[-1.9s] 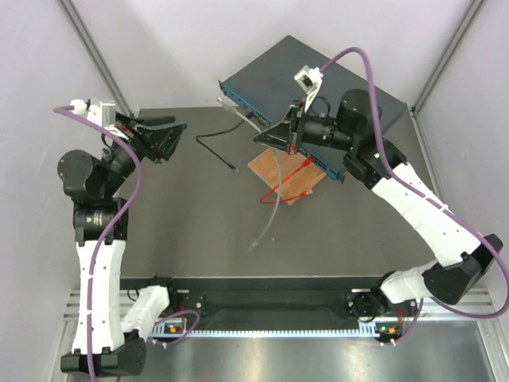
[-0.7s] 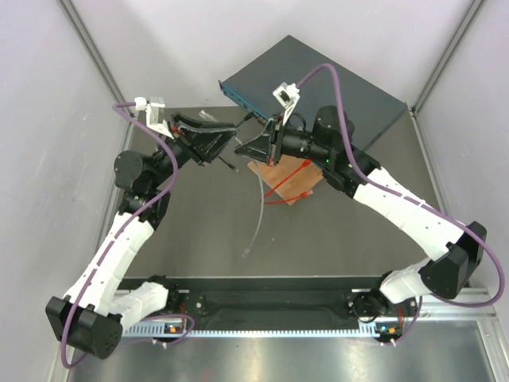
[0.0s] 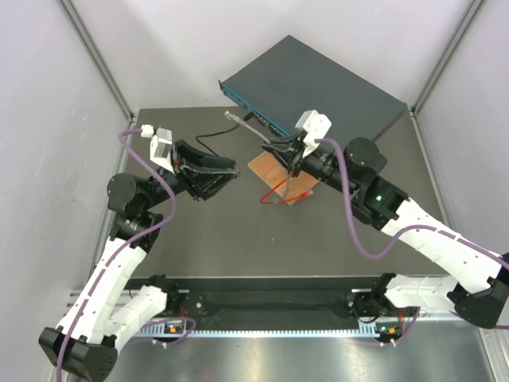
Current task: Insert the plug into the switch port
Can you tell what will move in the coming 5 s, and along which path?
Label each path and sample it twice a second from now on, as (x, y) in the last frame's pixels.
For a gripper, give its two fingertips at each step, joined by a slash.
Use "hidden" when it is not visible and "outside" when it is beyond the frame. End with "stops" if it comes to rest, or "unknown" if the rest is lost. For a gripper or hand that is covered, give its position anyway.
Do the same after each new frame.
grey network cable: (273, 149) (271, 155) (281, 175) (284, 190) (280, 198) (271, 178) (275, 209) (274, 204) (277, 204) (274, 216) (269, 206)
robot's left gripper: (235, 160)/(238, 170) (237, 158)/(241, 168) (233, 139)/(237, 150) (234, 119)/(238, 131) (238, 127)/(238, 127) (236, 125)/(237, 125) (230, 140)/(231, 139) (229, 142)/(230, 142) (219, 142)/(229, 140) (232, 139)/(235, 141) (236, 136)/(238, 138)
robot's right gripper: (263, 142)/(263, 142) (258, 151)/(258, 151) (261, 145)/(261, 145) (257, 157)/(257, 157) (252, 165)/(252, 165) (249, 148)/(258, 130) (234, 164)/(243, 143) (234, 159)/(235, 157) (245, 146)/(245, 146) stops

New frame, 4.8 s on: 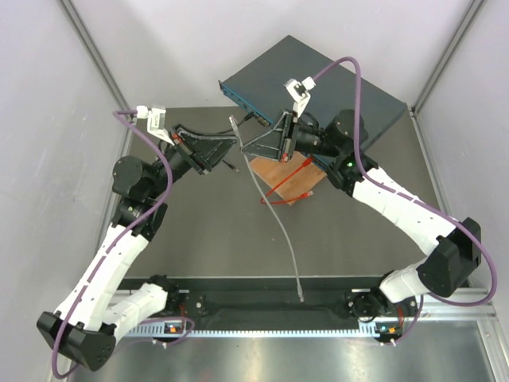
grey network cable: (270, 207) (268, 205) (265, 206) (261, 208) (254, 206) (242, 205) (235, 210) (242, 215) (249, 215) (251, 213) (253, 213)
robot's left gripper: (235, 135)/(237, 137) (238, 136)/(239, 138) (240, 136)/(240, 136) (244, 135)/(244, 135) (243, 132)/(244, 132) (246, 139)/(246, 140) (259, 175)/(259, 175) (284, 198)/(284, 198) (294, 189)/(295, 189) (296, 181)/(296, 181) (300, 180)/(300, 181)
robot's right gripper: (241, 148)/(241, 148) (240, 148)/(240, 148) (239, 153)/(239, 151) (239, 162)/(239, 162) (234, 158)/(234, 158) (236, 161)/(239, 153) (299, 136)/(312, 120) (351, 138)/(373, 139) (353, 146)/(367, 158) (345, 146)/(354, 155) (345, 147)/(352, 155)

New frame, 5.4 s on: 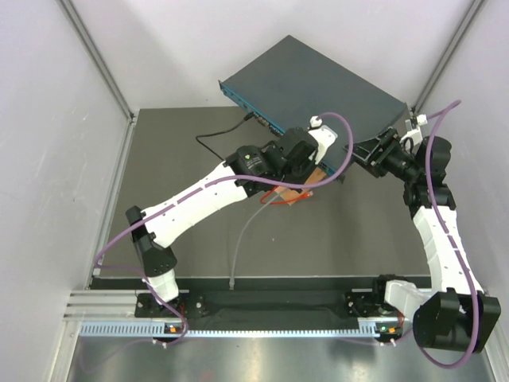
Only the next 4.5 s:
robot's left gripper: (302, 177)/(302, 177) (300, 175)/(301, 175) (303, 172)/(304, 172) (303, 171)/(303, 172) (302, 170)/(303, 171) (303, 170)/(303, 171) (299, 172)/(302, 175) (268, 179)/(281, 195) (199, 142)/(218, 140) (169, 145)/(193, 140)
robot's right gripper: (346, 147)/(352, 155) (346, 147)/(352, 155) (346, 147)/(352, 155) (345, 148)/(351, 155) (345, 148)/(351, 155) (345, 147)/(351, 155) (345, 147)/(351, 155) (345, 147)/(351, 155) (355, 137)/(370, 145) (368, 139)/(390, 137)

